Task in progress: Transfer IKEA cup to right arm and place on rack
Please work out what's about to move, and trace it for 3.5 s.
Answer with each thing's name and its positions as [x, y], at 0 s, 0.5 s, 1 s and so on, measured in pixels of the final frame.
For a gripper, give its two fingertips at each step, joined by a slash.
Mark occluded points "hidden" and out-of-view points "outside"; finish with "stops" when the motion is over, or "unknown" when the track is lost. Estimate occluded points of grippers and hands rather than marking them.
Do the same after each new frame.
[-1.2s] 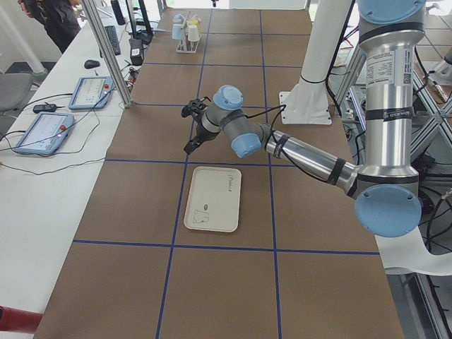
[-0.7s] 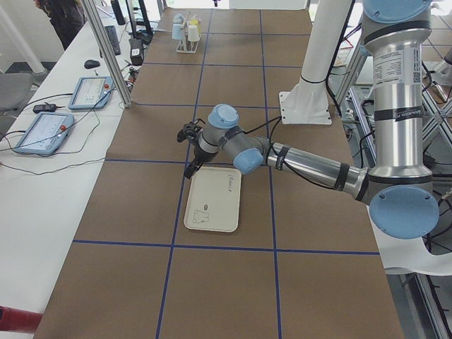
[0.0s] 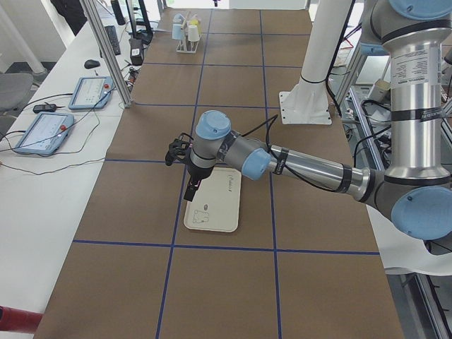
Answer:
robot's left gripper: [189, 199]/[198, 179] [196, 218]/[205, 196] [210, 248]/[216, 223] [212, 248]/[217, 223] [207, 243]/[213, 219] stops

